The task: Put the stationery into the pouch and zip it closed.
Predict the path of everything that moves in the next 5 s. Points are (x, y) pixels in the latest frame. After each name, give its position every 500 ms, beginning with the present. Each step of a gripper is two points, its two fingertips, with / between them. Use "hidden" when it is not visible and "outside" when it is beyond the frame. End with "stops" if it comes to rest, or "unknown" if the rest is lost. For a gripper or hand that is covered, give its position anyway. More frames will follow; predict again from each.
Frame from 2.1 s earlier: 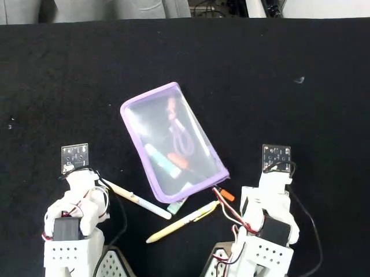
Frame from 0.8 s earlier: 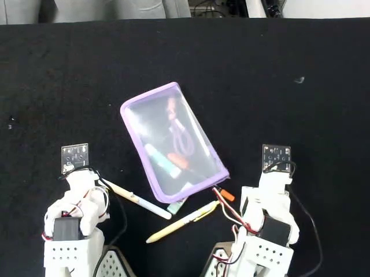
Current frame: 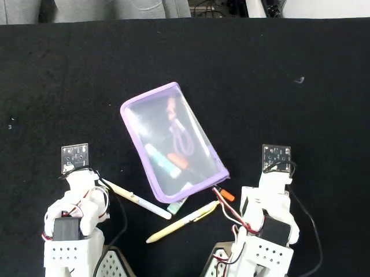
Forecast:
right gripper: (264, 182)/(259, 182) (264, 182)/(259, 182) (264, 182)/(259, 182) (264, 182)/(259, 182) (264, 182)/(259, 182) (264, 182)/(259, 182) (260, 181)/(256, 181) (252, 180)/(248, 180) (244, 178)/(239, 179) (241, 151)/(236, 151) (238, 123)/(234, 125)

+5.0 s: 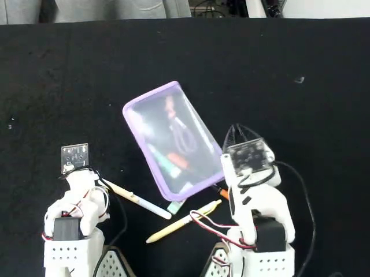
translucent purple zipper pouch: (176, 142) (177, 142) (177, 142) (177, 142) (177, 142) (177, 142) (177, 142) (187, 137) (203, 130) (219, 122) (243, 117)
left gripper: (90, 181)/(86, 181) (90, 181)/(86, 181) (93, 181)/(89, 181) (101, 182)/(96, 181) (96, 179)/(90, 179) (95, 169)/(85, 169) (116, 153)/(97, 153) (140, 137)/(117, 137) (166, 121)/(145, 122) (193, 105)/(172, 106) (201, 88)/(183, 88)
right gripper: (238, 123)/(234, 125) (233, 125)/(228, 127) (241, 127)/(236, 128) (246, 128)/(241, 129) (248, 129)/(243, 130) (247, 129)/(243, 130) (247, 129)/(243, 130) (251, 129)/(246, 129) (257, 128)/(252, 128) (263, 127)/(258, 127) (292, 117)/(286, 116)

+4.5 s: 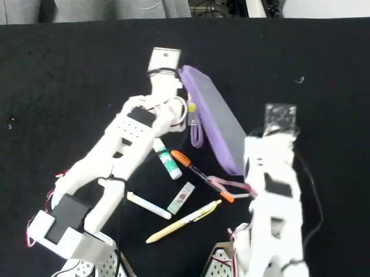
translucent purple zipper pouch: (219, 122) (243, 117) (267, 112) (265, 112) (265, 112) (265, 113) (271, 113) (278, 115) (286, 117) (287, 117) (290, 113)
left gripper: (193, 105)/(172, 106) (201, 88)/(183, 88) (209, 70)/(194, 69) (128, 54)/(119, 55) (78, 59)/(71, 61) (74, 66)/(67, 68) (74, 70)/(67, 72) (75, 74)/(69, 77) stops
right gripper: (263, 127)/(258, 127) (292, 117)/(286, 116) (320, 106)/(315, 104) (266, 87)/(261, 86) (216, 84)/(210, 85) (205, 96)/(199, 97) (219, 106)/(214, 106) (240, 114)/(235, 115) (256, 123)/(250, 123) (252, 122)/(248, 124) (252, 117)/(247, 119)

